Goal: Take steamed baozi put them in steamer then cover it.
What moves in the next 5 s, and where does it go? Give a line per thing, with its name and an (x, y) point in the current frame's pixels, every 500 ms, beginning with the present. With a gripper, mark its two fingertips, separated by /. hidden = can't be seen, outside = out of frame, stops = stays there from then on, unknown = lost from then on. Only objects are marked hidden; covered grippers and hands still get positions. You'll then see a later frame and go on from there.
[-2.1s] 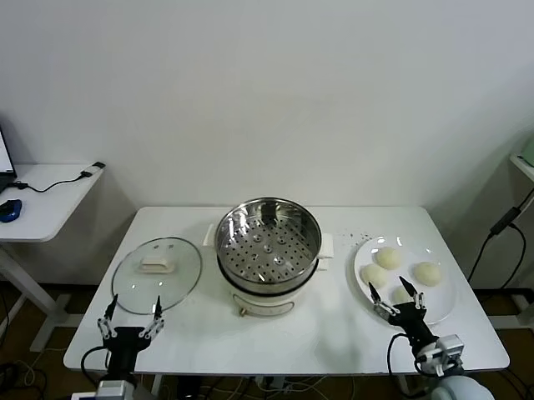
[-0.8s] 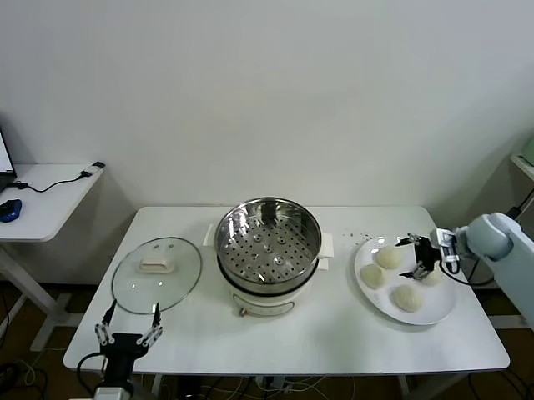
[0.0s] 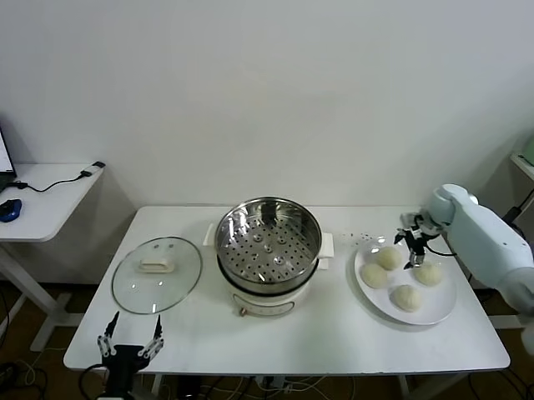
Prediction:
white baozi: (389, 258) (388, 257) (387, 257) (379, 232) (336, 197) (286, 196) (270, 210) (270, 221) (270, 226) stops
robot's left gripper: (121, 314)/(160, 317) (122, 316)/(161, 319) (122, 319)/(161, 323) (121, 322)/(160, 326) (123, 323)/(162, 327) (121, 324)/(160, 328) (121, 324)/(160, 327) (119, 326)/(159, 330) (118, 326)/(158, 330) (117, 326)/(158, 329) (113, 328)/(154, 331)
robot's right gripper: (391, 245)/(399, 270) (381, 249)/(389, 272) (383, 249)/(390, 269) (370, 218)/(381, 238) (309, 183)/(330, 198) (259, 201)/(285, 205) (255, 225)/(280, 225) (255, 230)/(284, 231) (265, 210)/(295, 215) (333, 201)/(352, 226) (372, 243)/(380, 270)

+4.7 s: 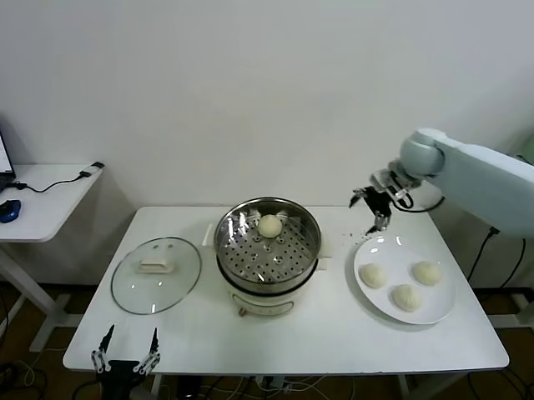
white baozi: (374, 276) (373, 276) (373, 275) (372, 275) (368, 239) (328, 192) (280, 205) (249, 232) (245, 245) stops
robot's right gripper: (357, 217)/(370, 245) (374, 255)/(381, 281) (371, 264)/(376, 290) (370, 266)/(373, 289) (366, 229)/(369, 251) (322, 177)/(325, 200) (264, 196)/(267, 219) (244, 231)/(249, 253) (242, 236)/(247, 262) (268, 212)/(275, 239) (342, 226)/(352, 254)

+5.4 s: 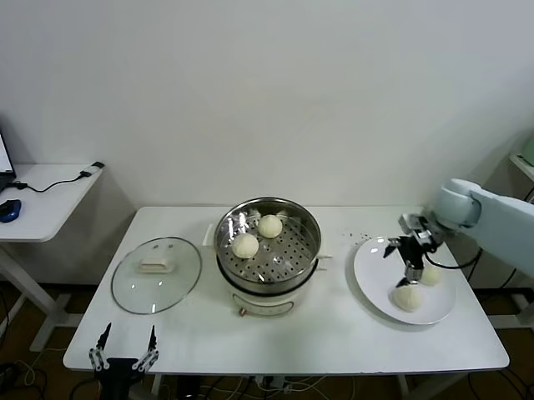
white baozi: (407, 298) (407, 298) (407, 298) (402, 281) (386, 254) (332, 211) (283, 230) (269, 261) (268, 265) stops
robot's left gripper: (113, 325)/(154, 327) (114, 326)/(155, 328) (113, 328)/(154, 330) (114, 327)/(154, 329) (114, 328)/(154, 330) (115, 328)/(156, 330) (111, 332)/(152, 333) (111, 334)/(152, 335) (111, 335)/(151, 337) (115, 331)/(155, 334) (113, 327)/(154, 329)
robot's right gripper: (387, 263)/(398, 292) (408, 283)/(419, 312) (400, 285)/(411, 313) (398, 284)/(407, 307) (377, 240)/(392, 260) (312, 203)/(337, 213) (265, 238)/(293, 240) (254, 269)/(281, 267) (250, 271)/(283, 269) (275, 227)/(307, 236) (352, 208)/(367, 236)

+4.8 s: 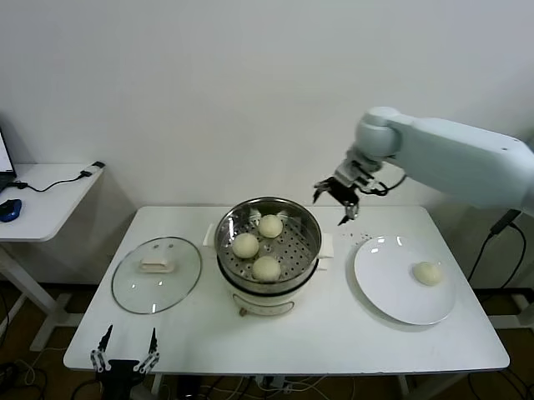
white baozi: (427, 273) (427, 273) (427, 273) (427, 273) (428, 274) (426, 267) (385, 212) (323, 202) (292, 218) (290, 242) (291, 247)
robot's right gripper: (319, 205)/(342, 229) (392, 228)/(401, 256) (429, 251)/(436, 278) (425, 261)/(432, 286) (423, 264)/(429, 288) (421, 258)/(426, 279) (381, 204)/(385, 225) (314, 180)/(319, 202) (288, 211)/(294, 233) (288, 236)/(296, 257) (287, 231)/(296, 255)

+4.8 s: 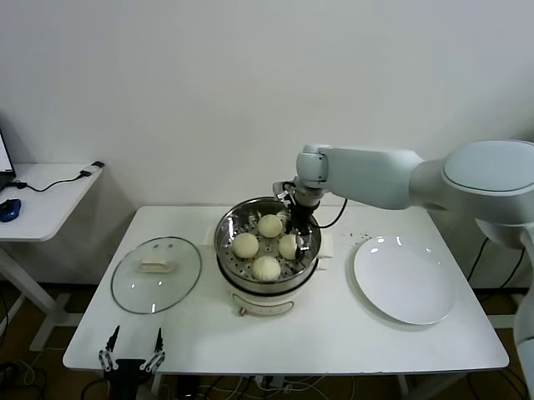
glass lid with white handle: (157, 275) (157, 275) (157, 275) (157, 275) (157, 275) (157, 275) (157, 275) (157, 275) (157, 275) (154, 273) (141, 268)
robot's left gripper: (121, 327)/(160, 330) (120, 326)/(159, 328) (117, 323)/(157, 326) (110, 315)/(151, 320) (106, 290)/(135, 308) (132, 273)/(141, 292) (145, 258)/(149, 276) (147, 248)/(150, 267) (152, 239)/(155, 258) (154, 242)/(156, 254) (145, 245)/(146, 247)
robot's right gripper: (287, 236)/(296, 260) (290, 208)/(298, 233) (301, 179)/(297, 207) (333, 167)/(313, 188) (378, 201)/(352, 212) (409, 240)/(381, 247) (416, 255)/(388, 261) (416, 260)/(388, 266) (418, 263)/(390, 270) stops

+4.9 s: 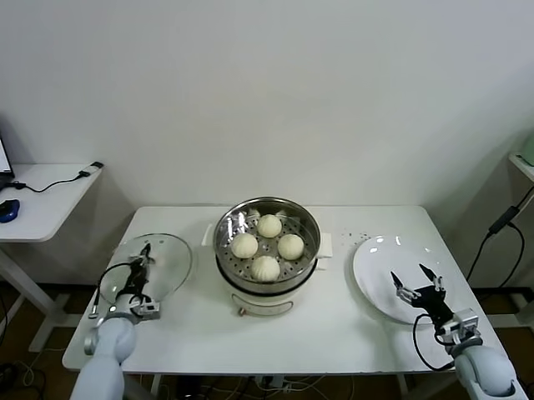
glass lid with white handle: (146, 271) (120, 255) (129, 242) (190, 234) (238, 231) (267, 237) stops
robot's left gripper: (149, 245)/(150, 248) (117, 234)/(117, 236) (111, 207)/(112, 209) (182, 200)/(183, 202) (240, 198)/(240, 200) (266, 205)/(266, 208) (268, 208)/(269, 210) (268, 210)/(268, 213) (269, 212)/(269, 215) (265, 207)/(267, 224) (242, 205)/(250, 230)
robot's right gripper: (419, 265)/(390, 272) (423, 263)/(394, 270) (422, 261)/(394, 268) (420, 256)/(392, 263) (418, 250)/(390, 257) (420, 251)/(392, 257) (421, 252)/(392, 257) (420, 253)/(392, 259) (422, 254)/(394, 260) (423, 252)/(394, 258) (420, 250)/(392, 256)

